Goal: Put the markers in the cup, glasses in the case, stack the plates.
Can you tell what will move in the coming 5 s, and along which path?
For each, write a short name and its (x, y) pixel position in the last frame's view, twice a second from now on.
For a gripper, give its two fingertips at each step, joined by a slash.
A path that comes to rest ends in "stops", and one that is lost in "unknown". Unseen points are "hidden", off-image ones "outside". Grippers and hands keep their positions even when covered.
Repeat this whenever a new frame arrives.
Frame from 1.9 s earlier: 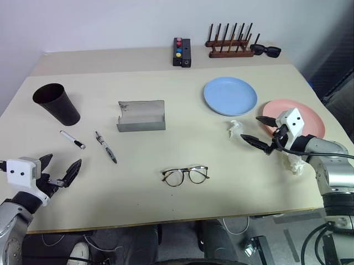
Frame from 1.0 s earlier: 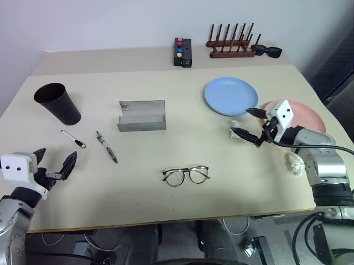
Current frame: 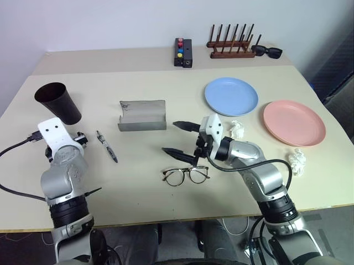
white marker with black cap: hidden hidden hidden hidden hidden (29, 71) (31, 72) hidden hidden (56, 108) (56, 108)
left gripper: (54, 141)/(80, 134) (60, 144)/(81, 134) (66, 145)/(75, 139) (53, 119)/(60, 115) (40, 94)/(45, 91) (29, 73)/(33, 71) (32, 75)/(35, 72) (28, 80)/(44, 73) (35, 78)/(74, 73) (80, 130)/(103, 125) (95, 145)/(103, 141)
right gripper: (173, 123)/(161, 148) (169, 126)/(157, 151) (168, 126)/(155, 151) (167, 123)/(154, 147) (167, 119)/(154, 144) (167, 116)/(153, 141) (166, 116)/(152, 140) (166, 115)/(152, 140) (178, 107)/(164, 131) (180, 107)/(167, 130) (182, 108)/(169, 131)

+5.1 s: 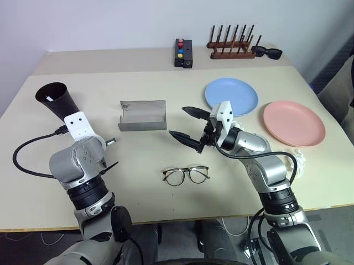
gray and black pen: hidden (51, 56) (34, 59) (31, 68) (34, 78) (38, 92) (42, 105) (43, 111) stops
gray glasses case: (142, 116) (142, 116) (142, 116) (142, 116) (141, 116) (139, 116) (138, 117) (139, 118) (145, 122) (158, 133) (161, 139)
left gripper: (97, 146)/(102, 143) (46, 52)/(51, 50) (30, 55)/(35, 53) (26, 64)/(30, 62) (39, 69)/(45, 70) (68, 71)/(81, 79) (97, 73)/(116, 89) (127, 100)/(140, 119) (134, 123)/(142, 134) (146, 145)/(150, 152) (157, 150)/(158, 162)
right gripper: (182, 108)/(169, 131) (180, 108)/(167, 131) (170, 110)/(157, 135) (166, 111)/(153, 137) (168, 111)/(154, 136) (171, 110)/(158, 134) (175, 108)/(162, 132) (184, 115)/(172, 138) (193, 121)/(181, 145) (199, 126)/(188, 150) (201, 129)/(191, 152)

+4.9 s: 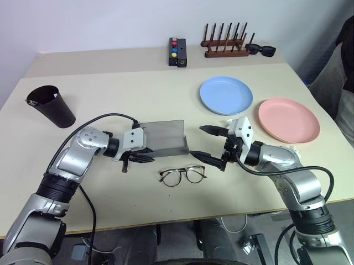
gray glasses case: (161, 139) (161, 139) (162, 139) (163, 139) (163, 139) (164, 139) (164, 139) (163, 140) (162, 142) (164, 146) (164, 148)
tortoiseshell eyeglasses: (183, 176) (183, 176) (183, 174) (183, 167) (183, 160) (172, 143) (161, 136) (161, 144) (160, 147) (161, 147) hidden
left gripper: (153, 151)/(155, 160) (171, 149)/(170, 171) (187, 158)/(184, 183) (186, 156)/(185, 172) (185, 154)/(185, 162) (173, 140)/(174, 144) (163, 134)/(163, 138) (164, 132)/(163, 141) (165, 102)/(168, 114) (157, 128)/(157, 132) (162, 143)/(162, 148)
right gripper: (199, 128)/(189, 151) (210, 133)/(199, 156) (218, 137)/(206, 159) (223, 135)/(210, 157) (227, 133)/(213, 154) (225, 136)/(211, 157) (221, 139)/(208, 161) (218, 140)/(206, 161) (217, 139)/(205, 160) (215, 137)/(202, 160) (212, 137)/(200, 160)

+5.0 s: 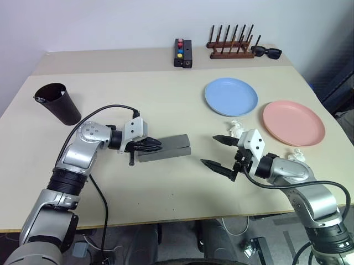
blue plate: (230, 96) (230, 96) (230, 96) (231, 93) (233, 87) (251, 86) (272, 103) (294, 120) stops
small crumpled white tissue: (236, 129) (236, 129) (236, 129) (235, 129) (233, 128) (233, 126) (234, 126) (235, 126) (256, 119) (281, 109) (288, 114)
left gripper: (162, 143)/(162, 148) (162, 136)/(162, 140) (161, 138)/(162, 142) (162, 138)/(164, 142) (161, 135)/(163, 140) (165, 129)/(167, 134) (170, 124)/(172, 128) (174, 119)/(177, 123) (180, 118)/(182, 122) (186, 118)/(188, 122) (189, 117)/(192, 121)
right gripper: (212, 137)/(200, 160) (212, 134)/(200, 157) (219, 116)/(208, 130) (223, 107)/(215, 115) (224, 104)/(221, 108) (232, 100)/(228, 107) (240, 107)/(231, 119) (247, 115)/(234, 131) (261, 112)/(250, 122) (284, 109)/(277, 115) (295, 112)/(286, 117)

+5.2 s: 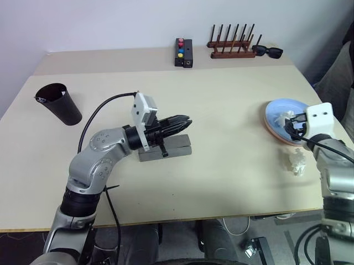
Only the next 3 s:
large crumpled white tissue: (296, 162) (296, 161) (297, 160) (294, 138) (293, 122) stops
left gripper: (190, 117)/(192, 121) (195, 121)/(197, 125) (196, 130)/(198, 134) (190, 125)/(192, 130) (167, 126)/(170, 130) (121, 137)/(125, 140) (92, 145)/(97, 147)
right gripper: (296, 115)/(285, 120) (301, 136)/(290, 137) (299, 157)/(295, 160) (298, 136)/(292, 138) (286, 120)/(278, 124) (258, 119)/(247, 129) (241, 117)/(227, 130)

